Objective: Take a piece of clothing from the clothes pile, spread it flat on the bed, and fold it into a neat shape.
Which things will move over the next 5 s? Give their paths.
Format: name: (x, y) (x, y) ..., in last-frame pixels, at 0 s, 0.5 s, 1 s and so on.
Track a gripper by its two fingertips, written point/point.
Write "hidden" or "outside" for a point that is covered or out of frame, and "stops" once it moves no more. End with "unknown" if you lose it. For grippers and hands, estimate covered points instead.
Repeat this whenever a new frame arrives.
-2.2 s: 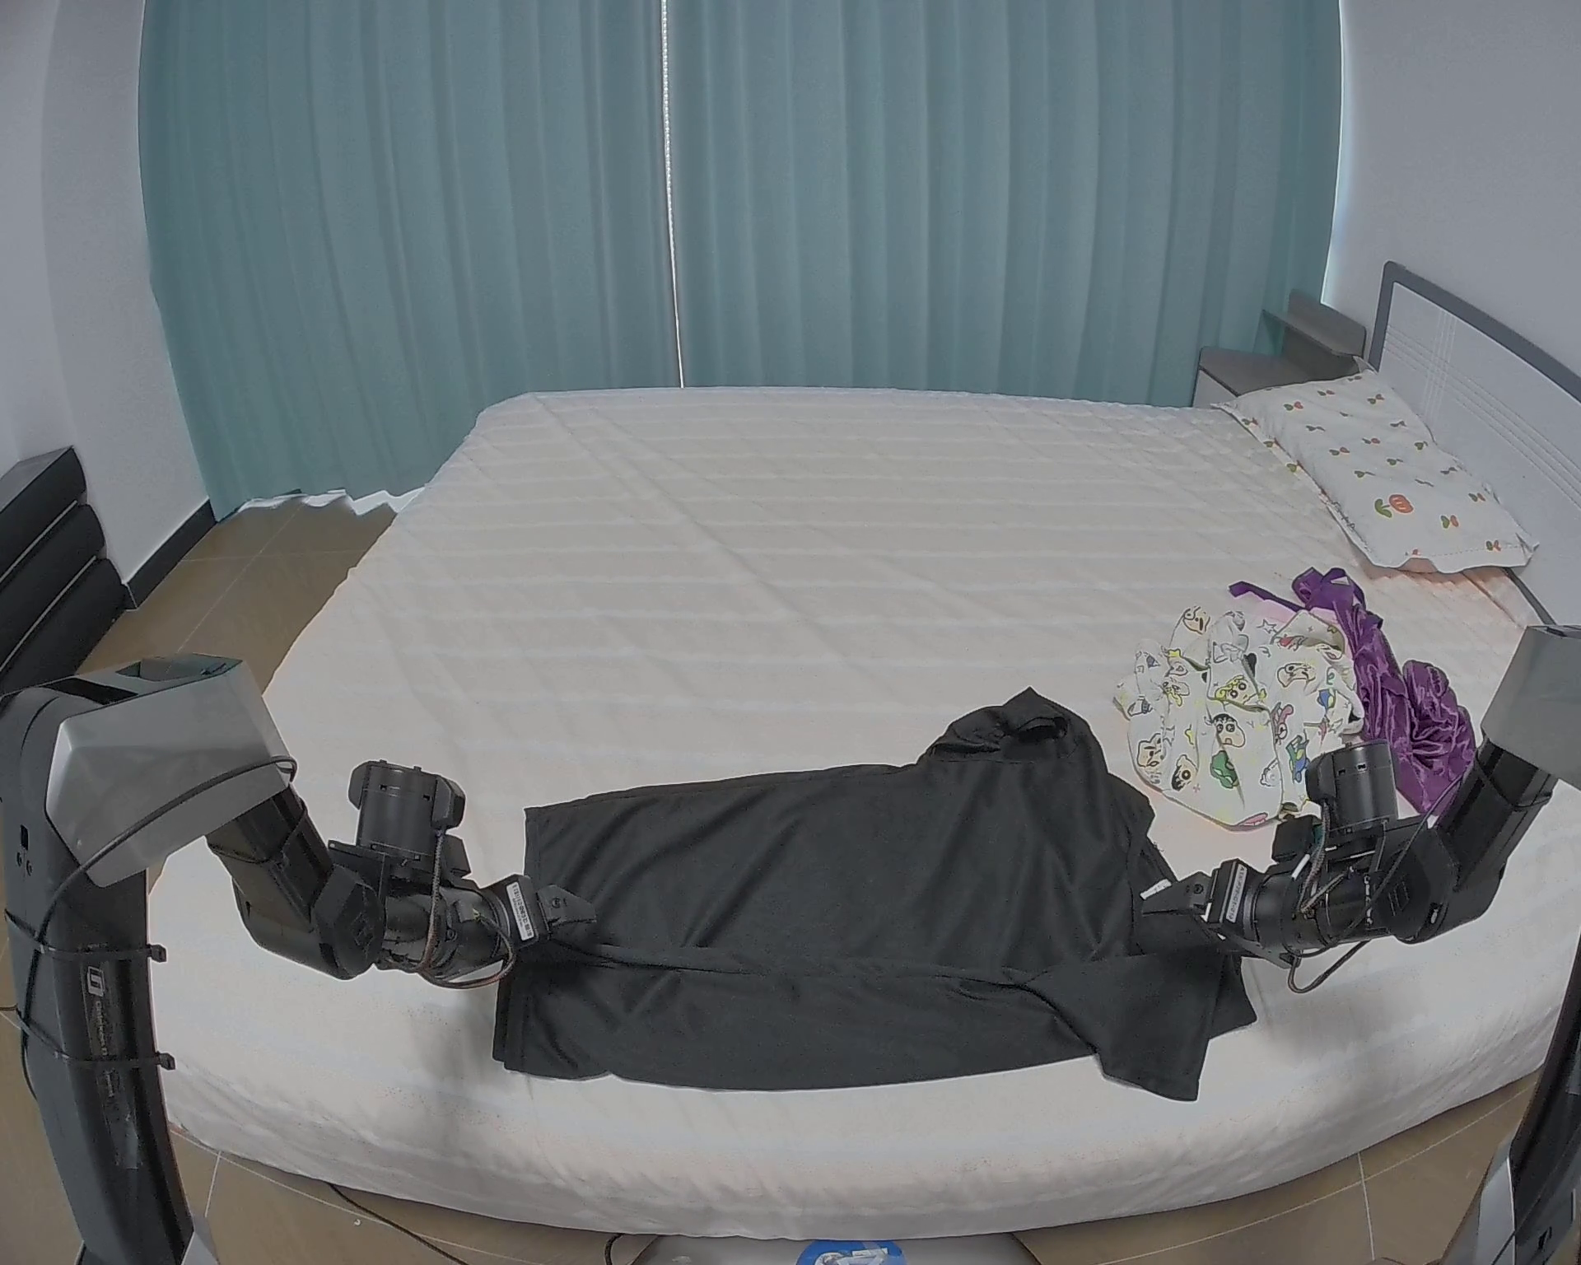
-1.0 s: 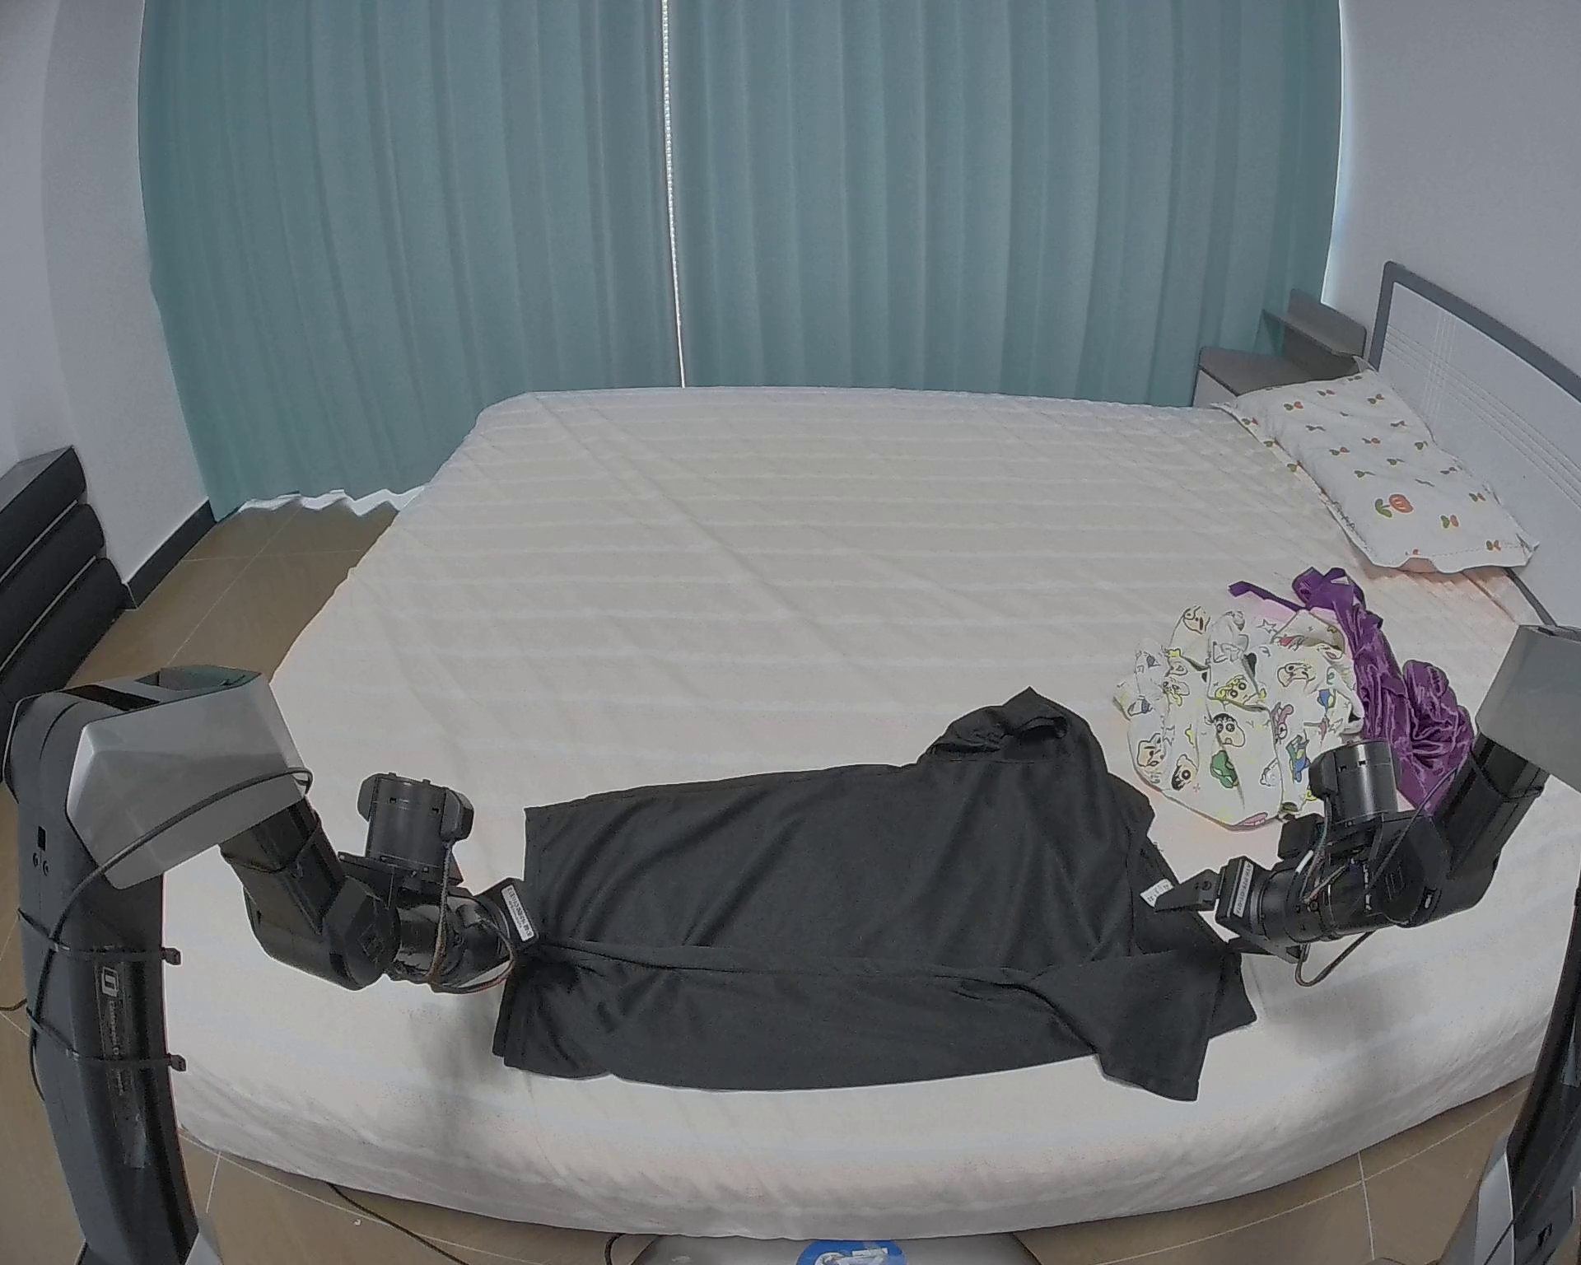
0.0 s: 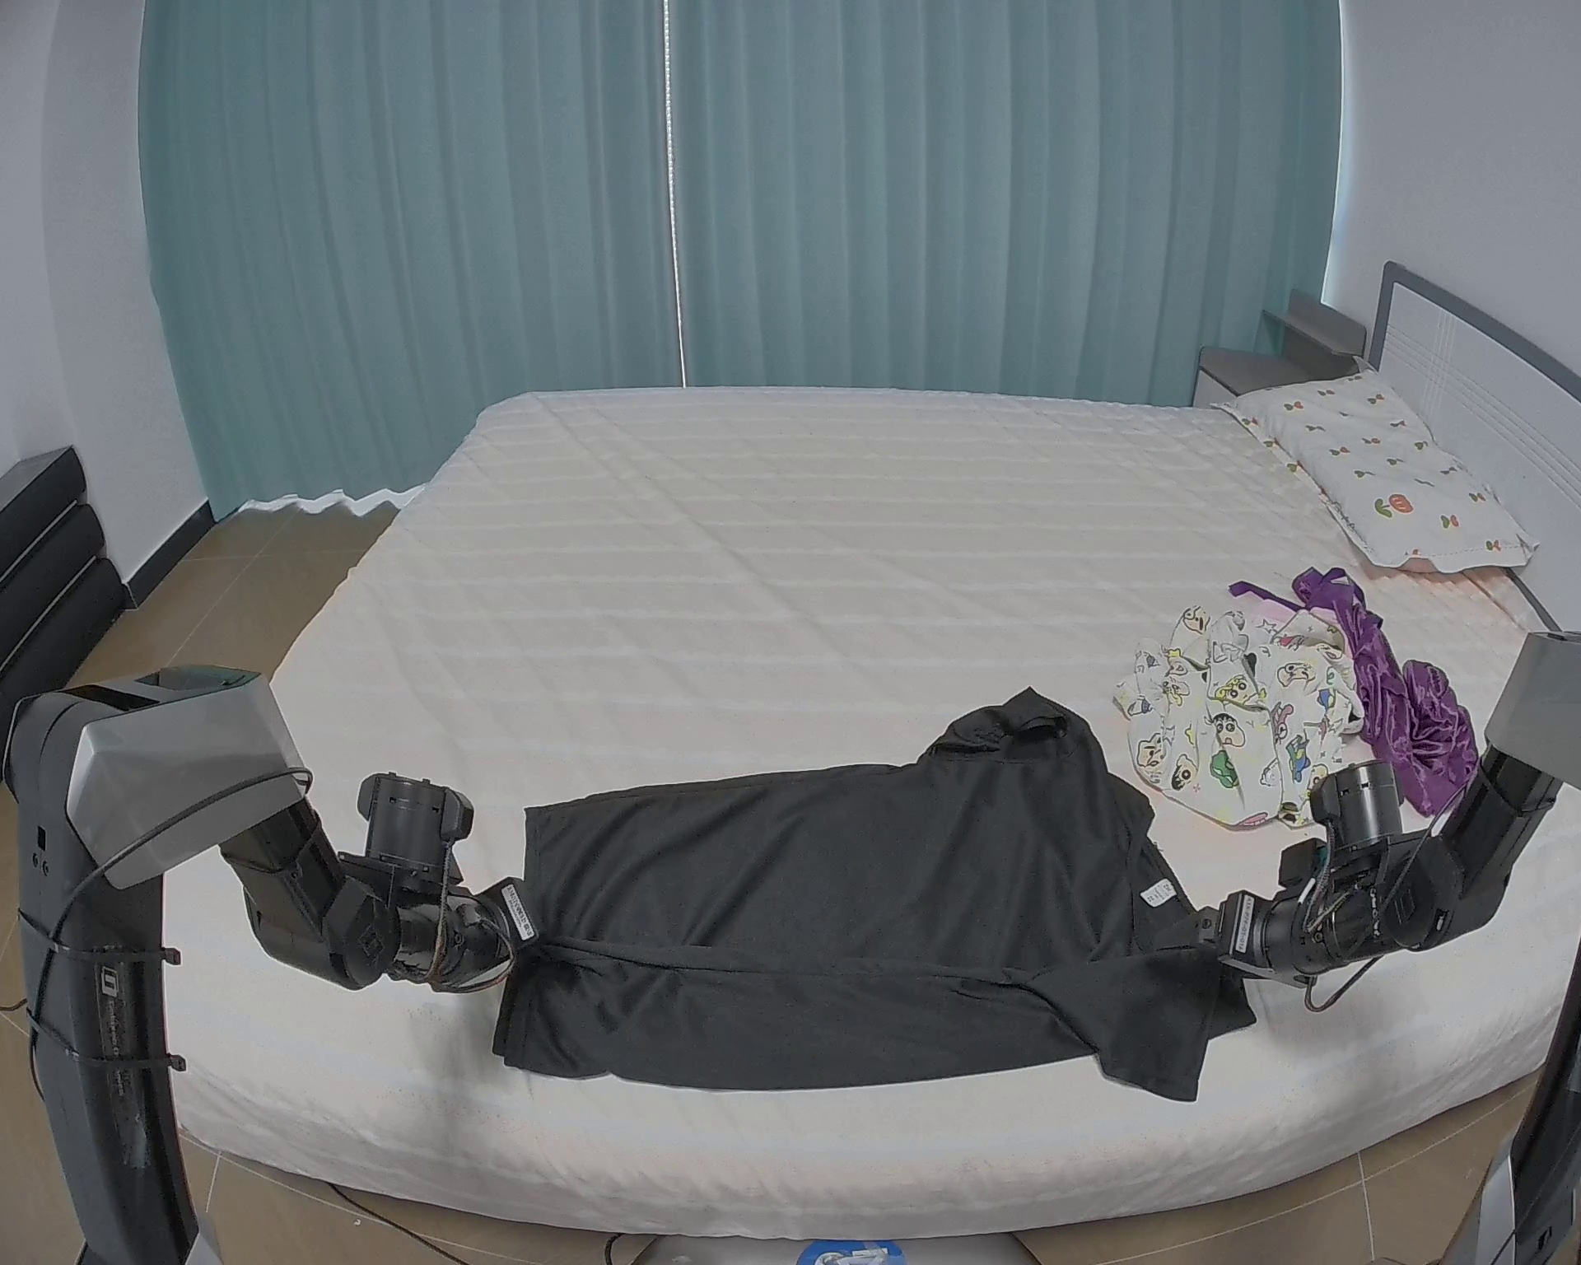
robot's right gripper: (1170, 932)/(1246, 961) (1176, 939)/(1253, 963) (1150, 972)/(1230, 988) (1144, 979)/(1223, 995) (1135, 972)/(1214, 989) (1176, 973)/(1181, 975) (1189, 930)/(1193, 932) (1191, 901)/(1194, 904) (1188, 898)/(1191, 900) (1163, 857)/(1224, 907) (1090, 948)/(1166, 986)

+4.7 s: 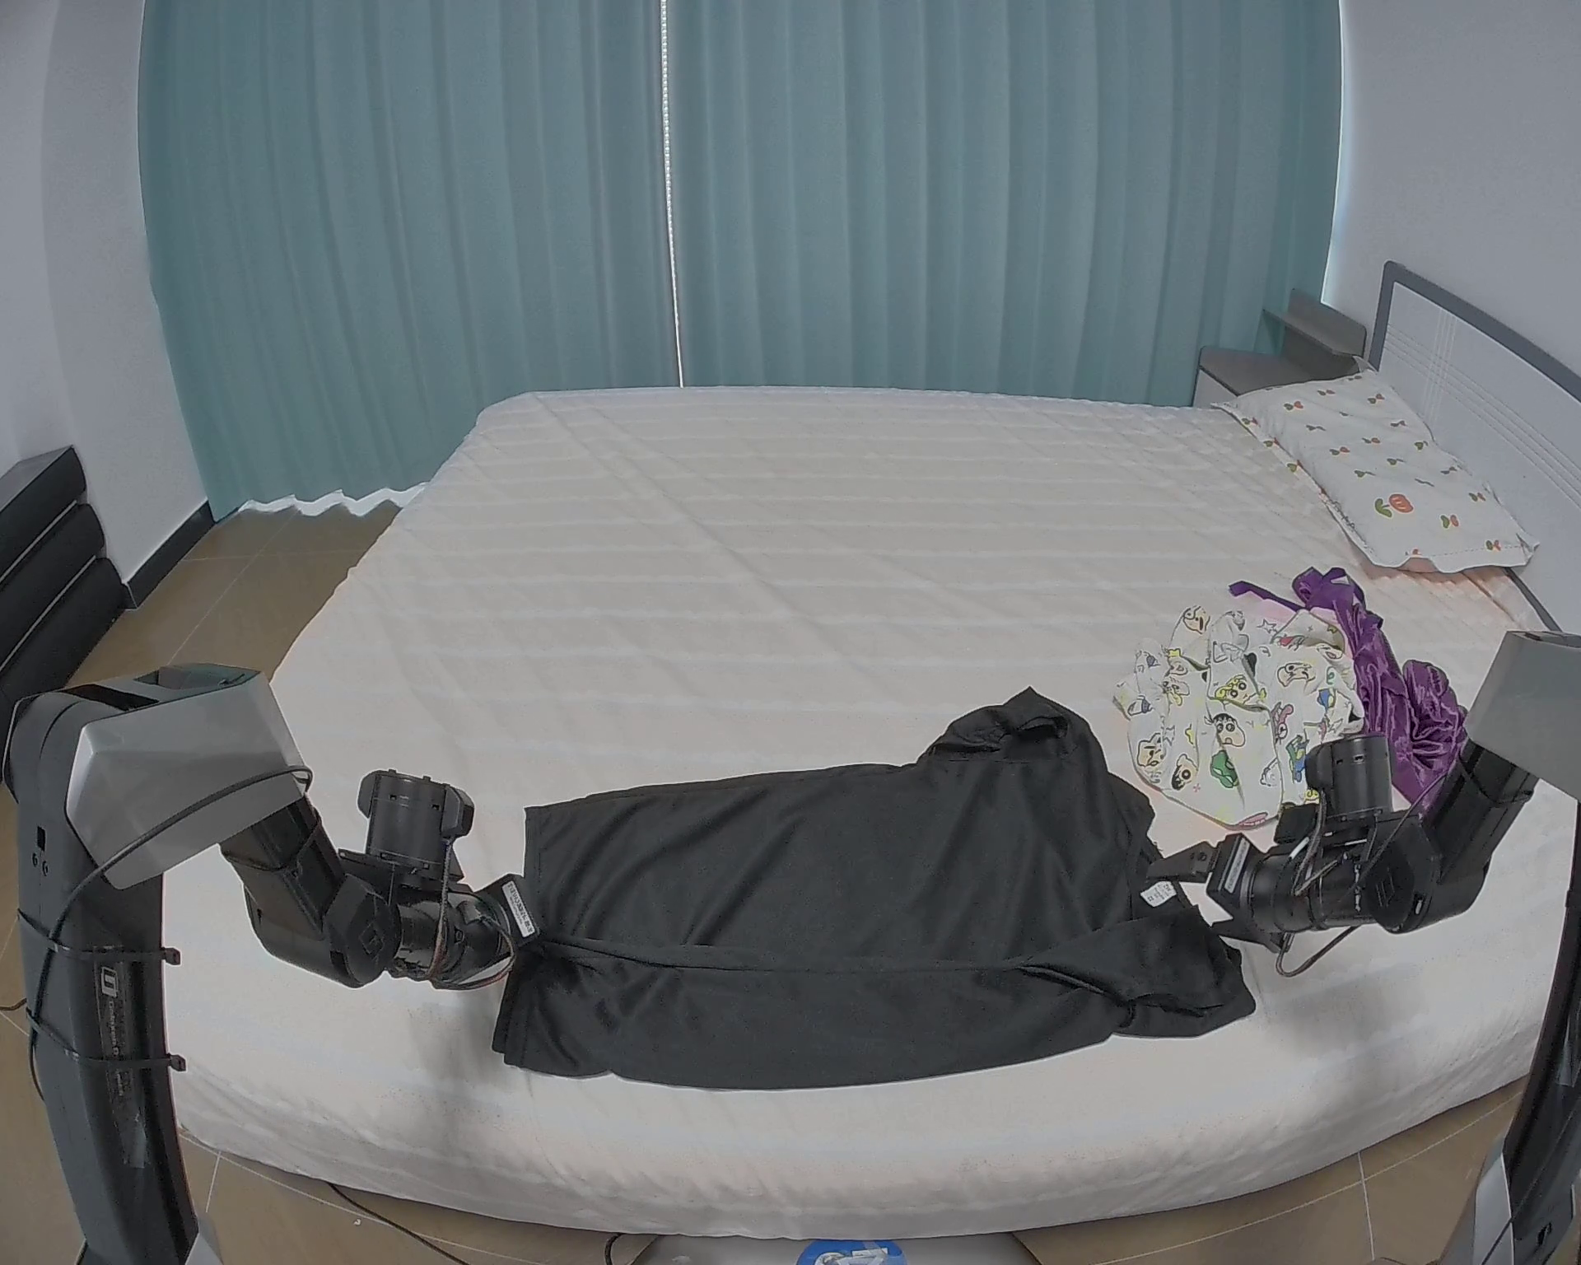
robot's right gripper: (1143, 879)/(1207, 930) (1091, 961)/(1174, 992) (1069, 974)/(1154, 1001) (1046, 930)/(1132, 961) (1020, 903)/(1102, 935) (1023, 928)/(1095, 964) (1038, 989)/(1118, 1011) (1057, 982)/(1137, 1004) (1107, 965)/(1190, 986) (1144, 932)/(1221, 959) (1149, 919)/(1220, 953)

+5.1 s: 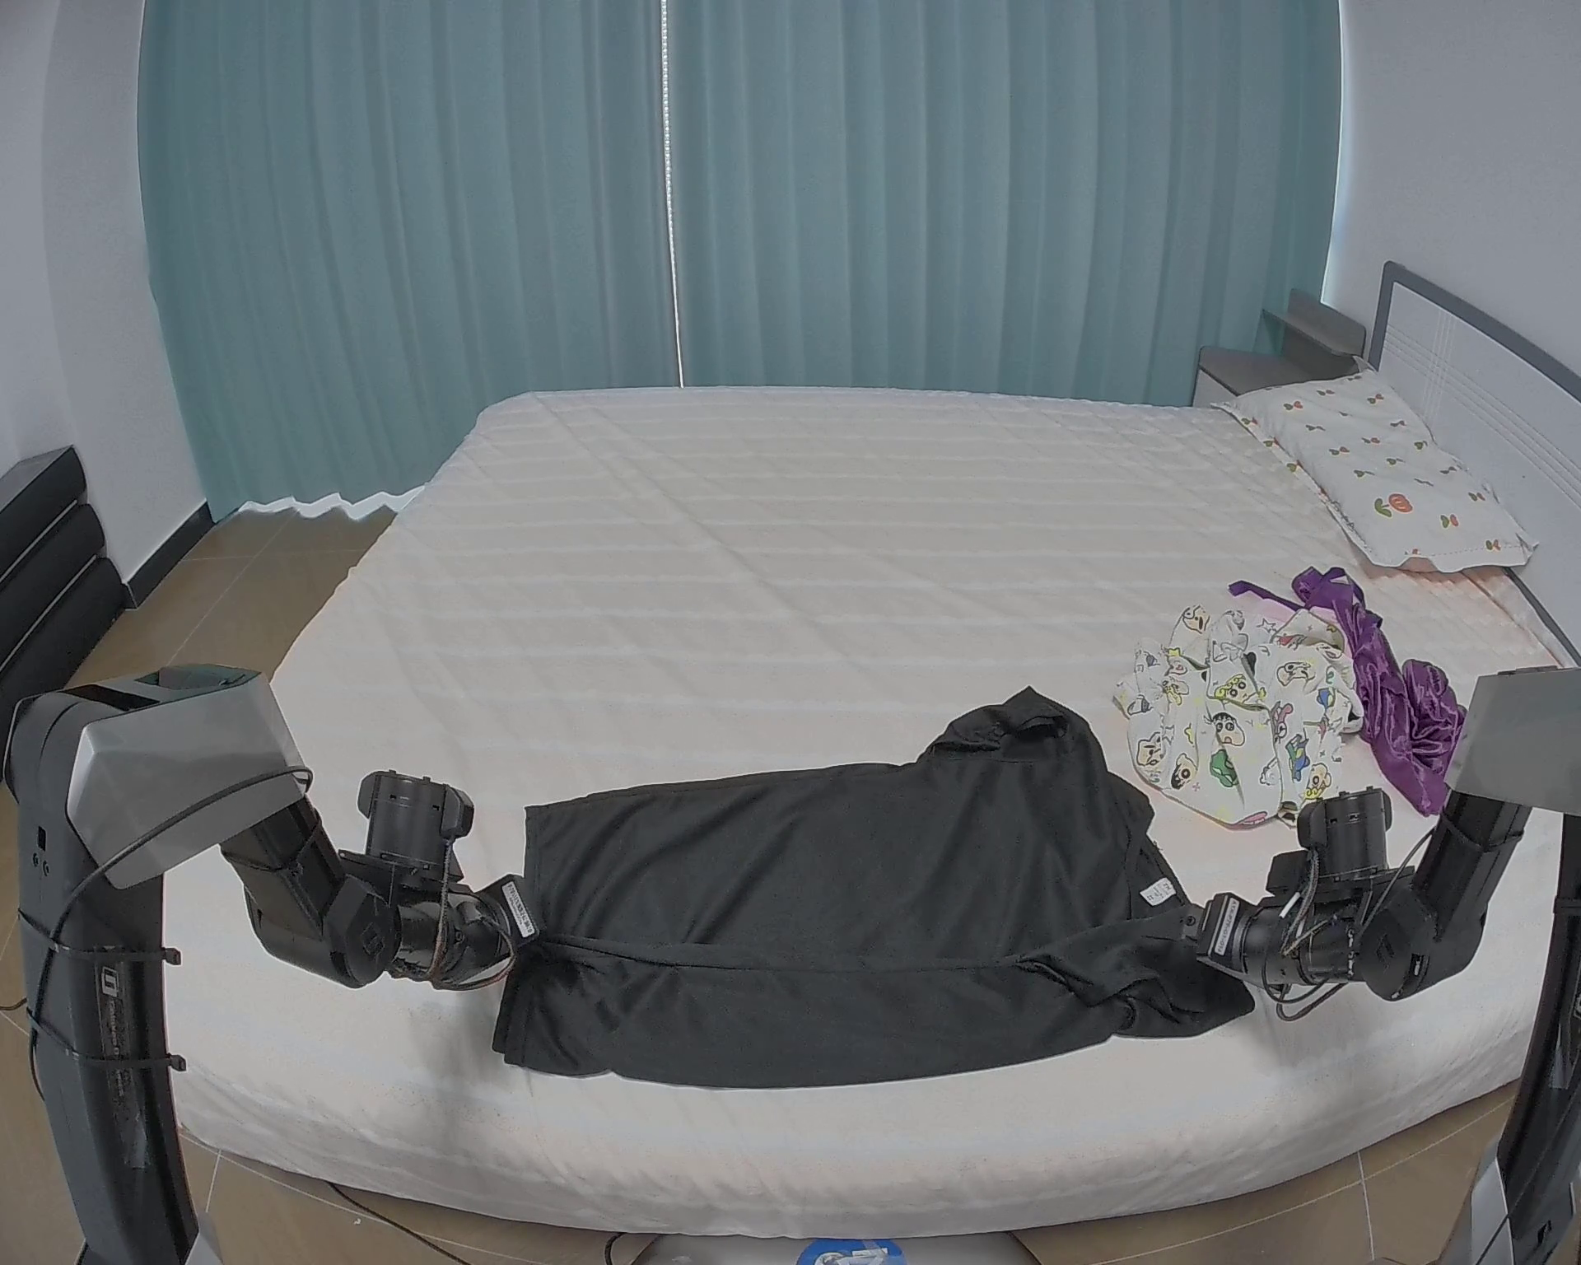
black T-shirt: (880, 917) (880, 917) (880, 917) (880, 917) (880, 917) (879, 913) (877, 898) (874, 882) stops
robot's left gripper: (532, 935)/(538, 932) (533, 933)/(538, 931) (533, 933)/(538, 930) (533, 932)/(538, 929) (533, 932)/(538, 930) (533, 932)/(538, 929) (532, 923)/(537, 920) (492, 923)/(555, 881) (472, 899)/(540, 830) (473, 951)/(549, 894) (490, 989)/(577, 946)
robot's right gripper: (1146, 925)/(1217, 959) (1172, 951)/(1181, 956) (1206, 957)/(1210, 959) (1223, 940)/(1227, 942) (1194, 930)/(1253, 957) (1184, 922)/(1256, 956) (1183, 924)/(1255, 958) (1179, 927)/(1252, 960) (1178, 926)/(1251, 959) (1173, 932)/(1247, 964) (1169, 937)/(1244, 968)

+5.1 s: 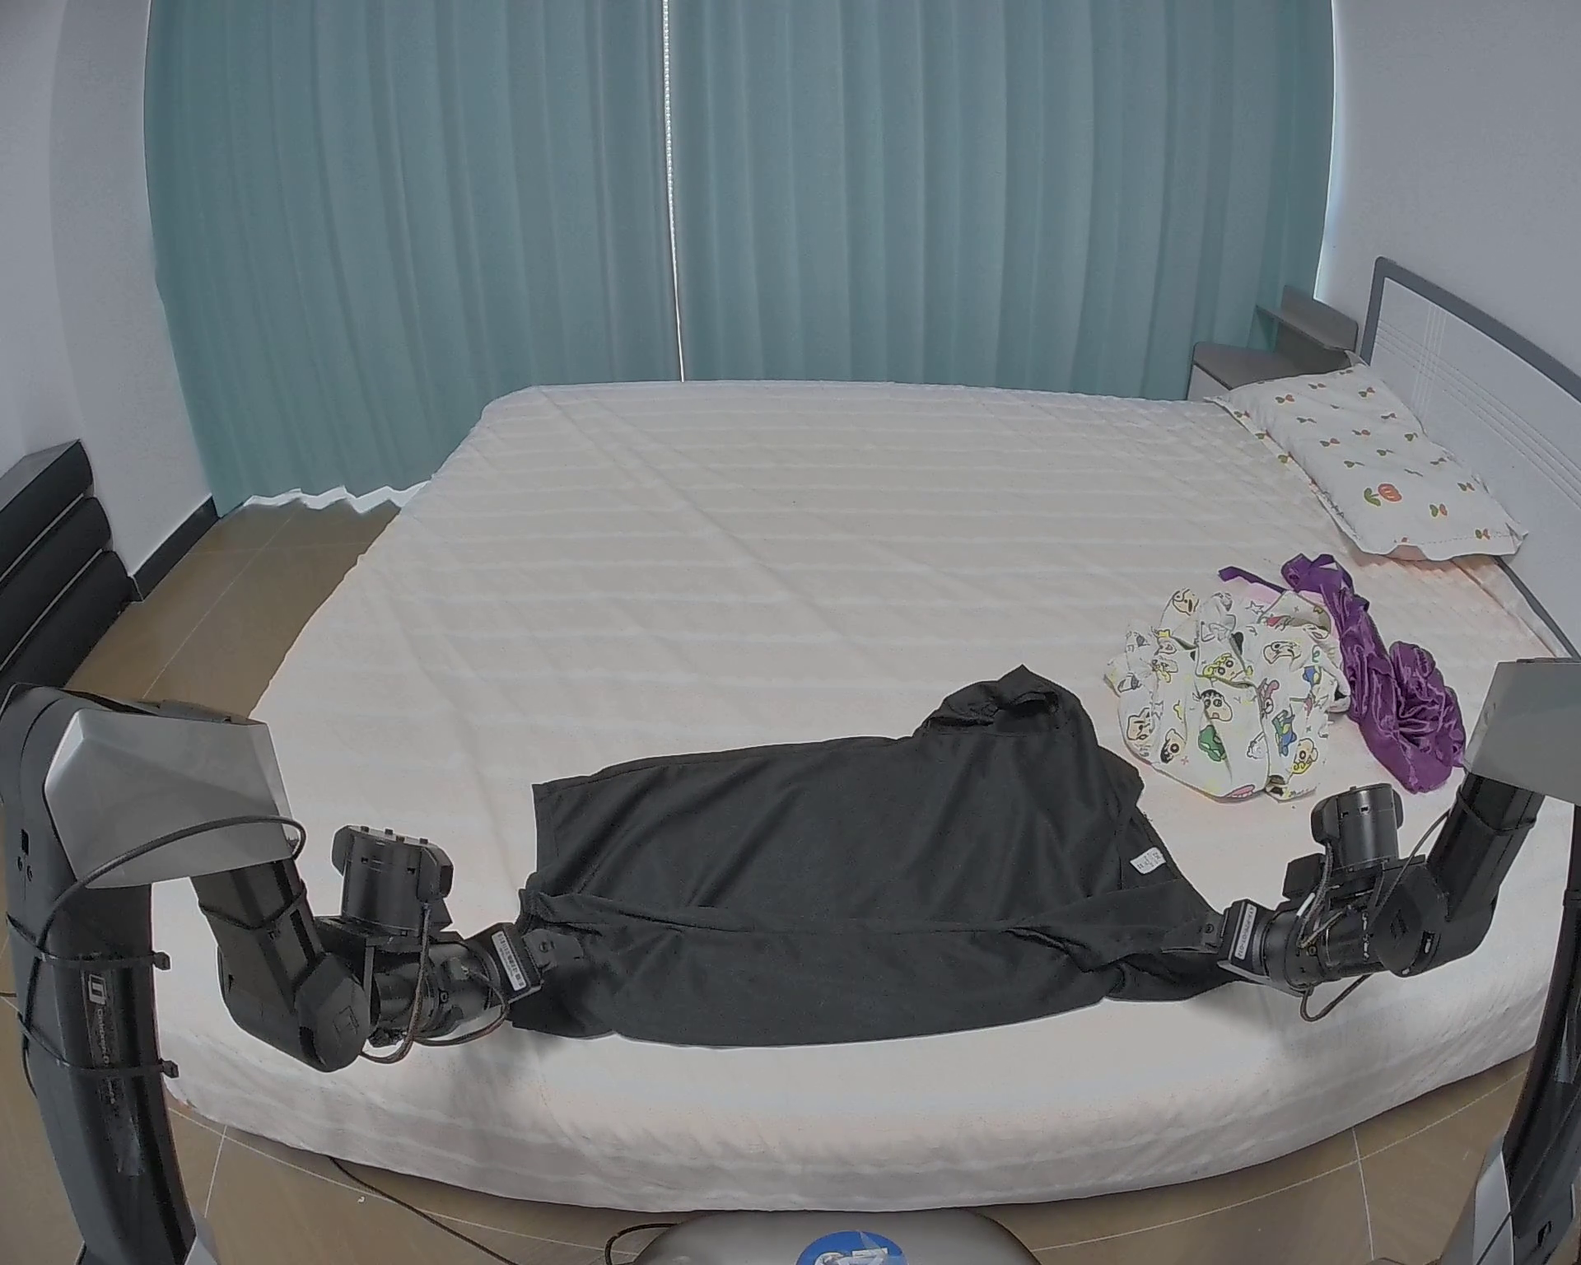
black T-shirt: (874, 882) (874, 884) (871, 888) (867, 892) (856, 892) (832, 886) (807, 880) (805, 898) (805, 912) (805, 929) (805, 939)
robot's left gripper: (490, 994)/(578, 954) (515, 1013)/(520, 1011) (487, 1038)/(493, 1037) (456, 1036)/(517, 1021) (451, 995)/(538, 953) (453, 990)/(541, 947) (452, 975)/(538, 926) (454, 956)/(534, 898) (451, 947)/(530, 888) (441, 937)/(519, 876) (428, 842)/(502, 781)

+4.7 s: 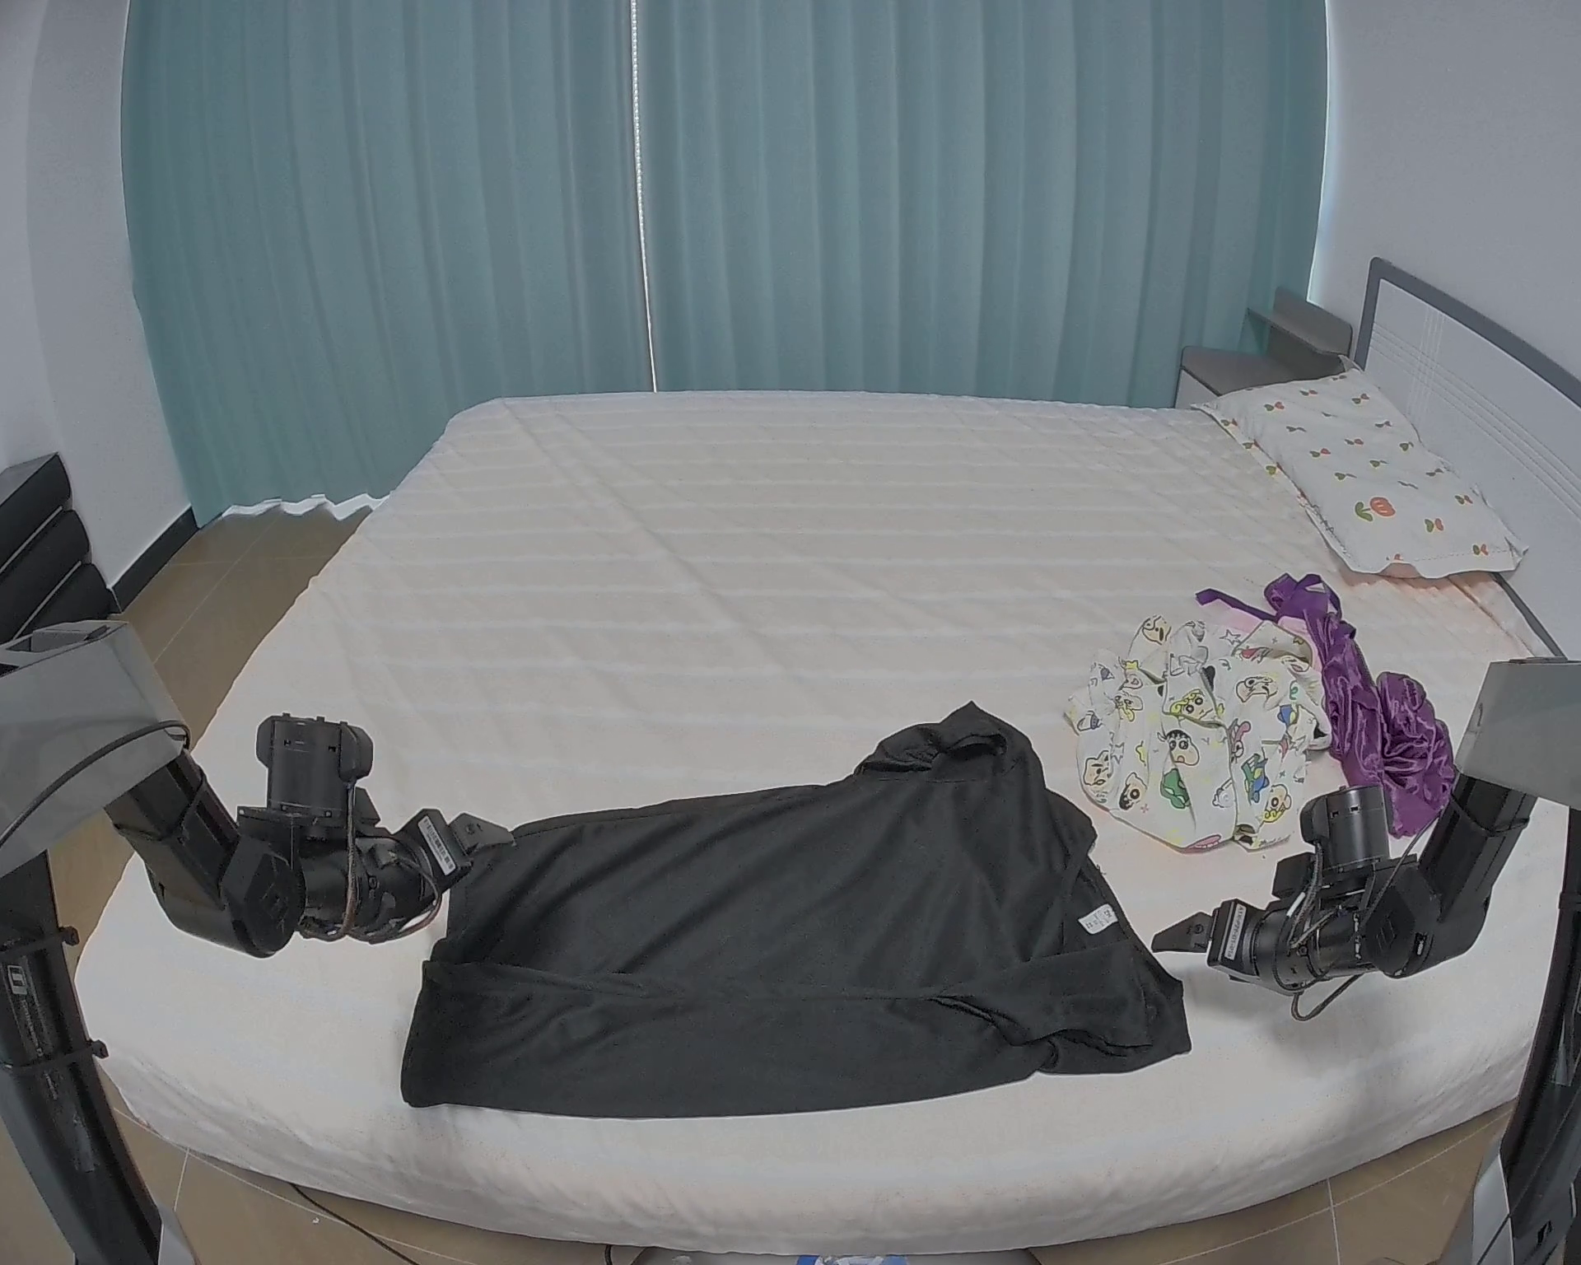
black T-shirt: (805, 939) (805, 939) (805, 939) (804, 938) (800, 935) (795, 933) (793, 931) (793, 931) (793, 931) (790, 924) (786, 914)
robot's left gripper: (430, 892)/(506, 830) (432, 820)/(505, 765) (448, 844)/(516, 795) (452, 855)/(513, 810) (457, 798)/(460, 795) (435, 784)/(438, 781) (433, 791)/(436, 788) (434, 795)/(437, 792) (434, 794)/(436, 790) (426, 771)/(429, 767) (413, 759)/(416, 755)
robot's right gripper: (1158, 937)/(1234, 967) (1153, 939)/(1229, 968) (1145, 945)/(1221, 973) (1142, 943)/(1219, 971) (1120, 865)/(1197, 910) (1067, 761)/(1146, 809) (1009, 724)/(1090, 756) (992, 722)/(1072, 751) (1031, 742)/(1036, 744) (1052, 722)/(1056, 725) (1070, 693)/(1074, 696)

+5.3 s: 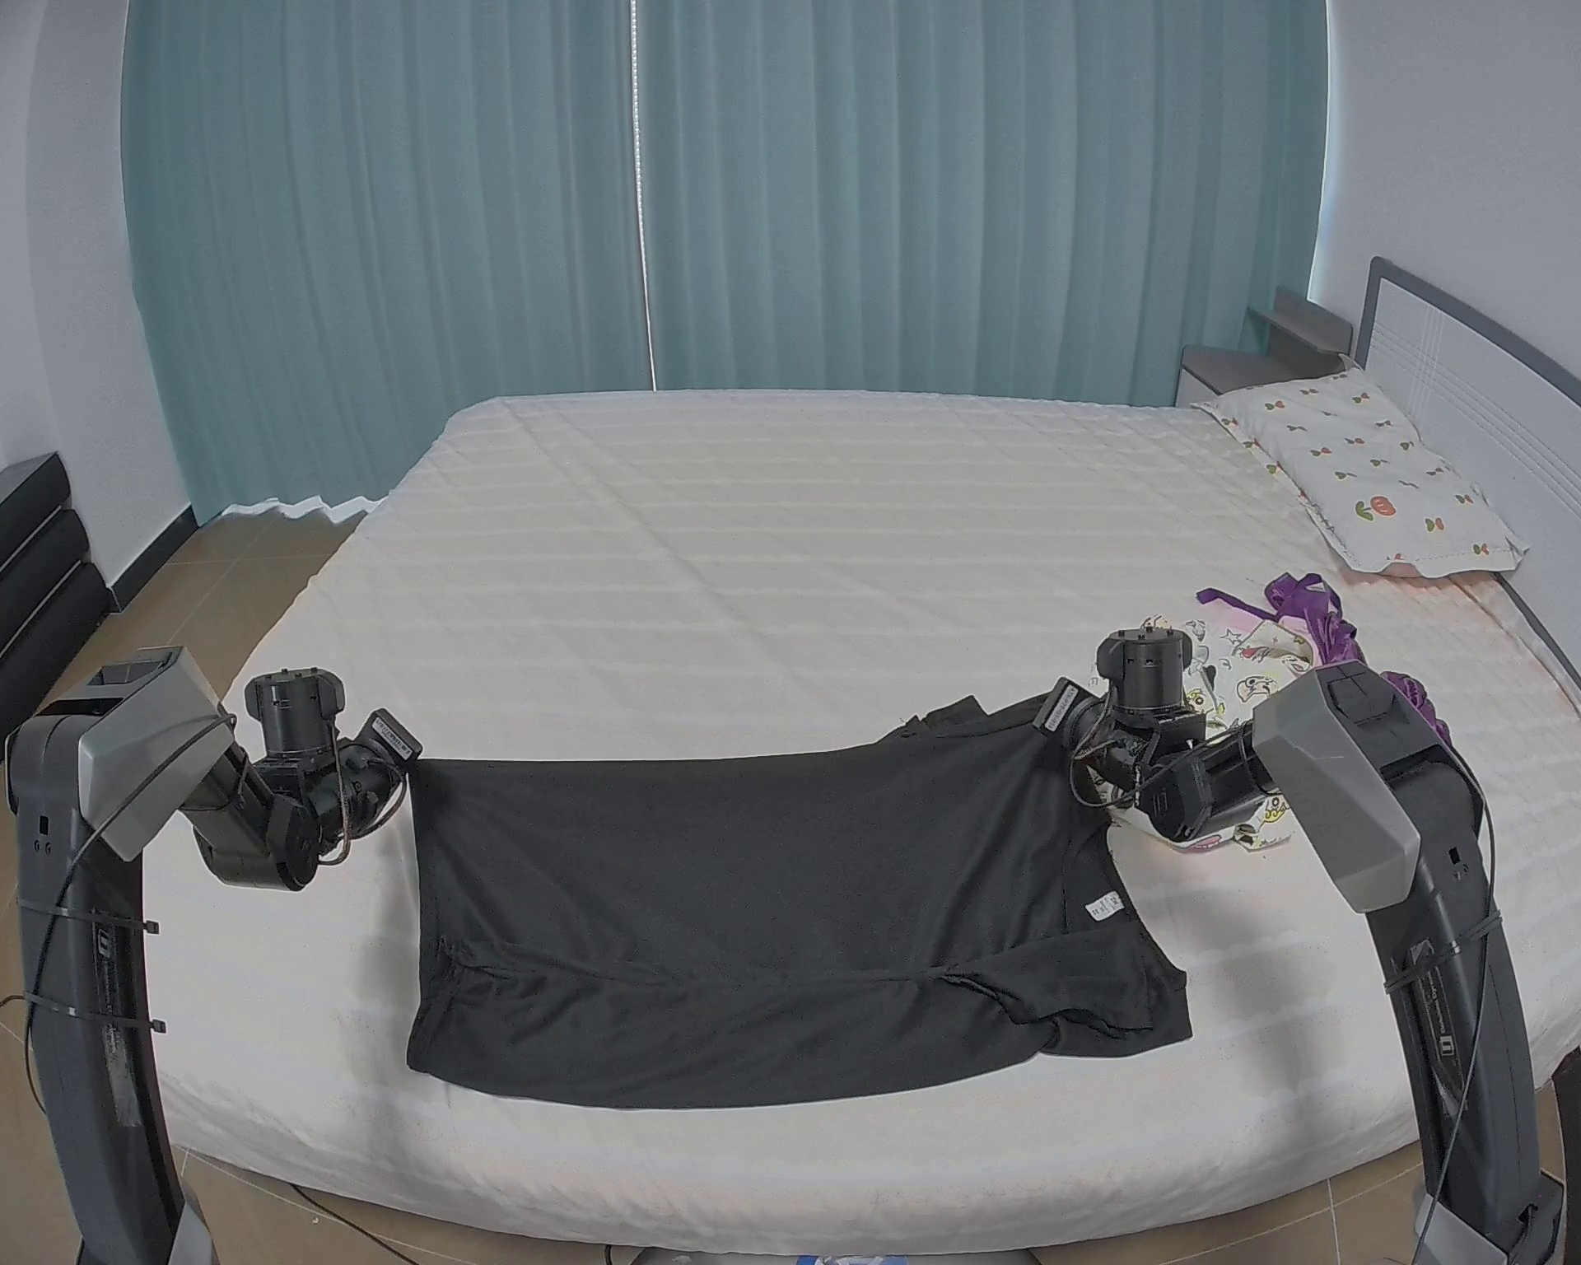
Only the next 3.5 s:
black T-shirt: (783, 909) (788, 906) (787, 903) (787, 908) (789, 923) (798, 951) (800, 962) (800, 964)
robot's left gripper: (410, 753)/(413, 749) (409, 747)/(412, 743) (404, 747)/(407, 743) (396, 755)/(399, 751) (390, 782)/(394, 779) (387, 840)/(390, 836) (393, 904)/(397, 901) (373, 964)/(437, 922)
robot's right gripper: (1065, 699)/(1069, 701) (1073, 689)/(1077, 692) (1084, 687)/(1087, 690) (1089, 694)/(1093, 697) (1103, 737)/(1107, 739) (1106, 797)/(1110, 799) (1109, 859)/(1113, 861) (1074, 865)/(1148, 897)

